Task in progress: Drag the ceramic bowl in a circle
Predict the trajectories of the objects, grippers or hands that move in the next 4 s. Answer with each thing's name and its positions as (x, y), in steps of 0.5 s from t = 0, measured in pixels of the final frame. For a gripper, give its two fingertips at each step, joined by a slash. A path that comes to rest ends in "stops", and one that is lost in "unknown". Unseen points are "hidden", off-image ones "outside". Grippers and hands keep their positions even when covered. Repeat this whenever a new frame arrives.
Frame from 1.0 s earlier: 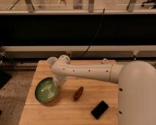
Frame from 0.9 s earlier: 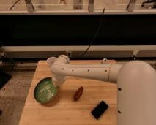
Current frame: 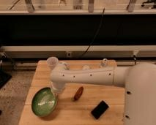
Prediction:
green ceramic bowl: (44, 102) (54, 102) (58, 96) (53, 91) (45, 91) (41, 97) (46, 102) (54, 99) (57, 93)
robot's right gripper: (57, 97)/(56, 97) (67, 98)/(66, 98) (72, 93)/(71, 93) (66, 88)/(65, 88) (56, 87)/(55, 88) (53, 93)/(52, 94) (60, 98)/(59, 98) (70, 96)/(69, 97) (70, 90)/(69, 91)

